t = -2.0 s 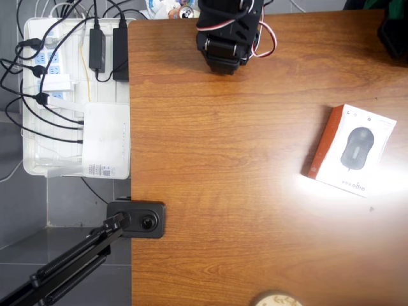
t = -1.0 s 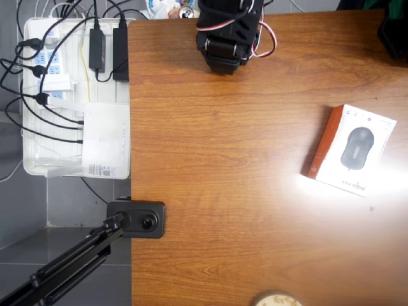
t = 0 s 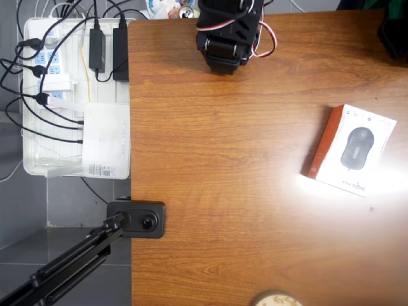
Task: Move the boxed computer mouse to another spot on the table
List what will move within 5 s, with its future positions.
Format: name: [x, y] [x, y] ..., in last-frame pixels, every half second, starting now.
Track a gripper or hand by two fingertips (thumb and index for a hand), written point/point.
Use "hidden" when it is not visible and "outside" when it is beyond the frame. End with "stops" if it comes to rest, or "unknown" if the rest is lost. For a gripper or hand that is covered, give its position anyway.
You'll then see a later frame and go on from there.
boxed computer mouse: [352, 150] [352, 150] [352, 150] [352, 150] [352, 150] [352, 150] [352, 152] [351, 156] [322, 170] [255, 218] [191, 160]
black robot gripper: [221, 66]/[223, 71] [221, 66]/[223, 71] [221, 66]/[223, 71] outside outside outside [332, 147]/[383, 157] [328, 146]/[380, 157] [297, 155]/[354, 176] [229, 192]/[286, 228] [181, 134]/[209, 177]

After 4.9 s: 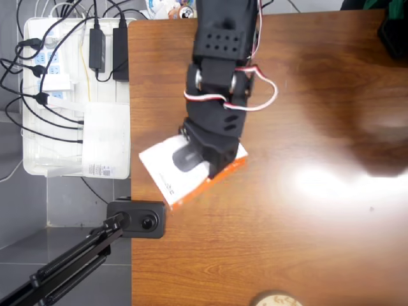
boxed computer mouse: [193, 161] [185, 156] stops
black robot gripper: [181, 133]/[211, 177] [180, 138]/[200, 177] [174, 147]/[190, 190] [142, 190]/[144, 233] [110, 233]/[99, 275] [171, 142]/[169, 165] [221, 69]/[225, 77] [223, 67]/[227, 74] stops
human hand: outside [405, 139]/[403, 150] [404, 128]/[402, 139] outside outside outside outside outside outside outside outside

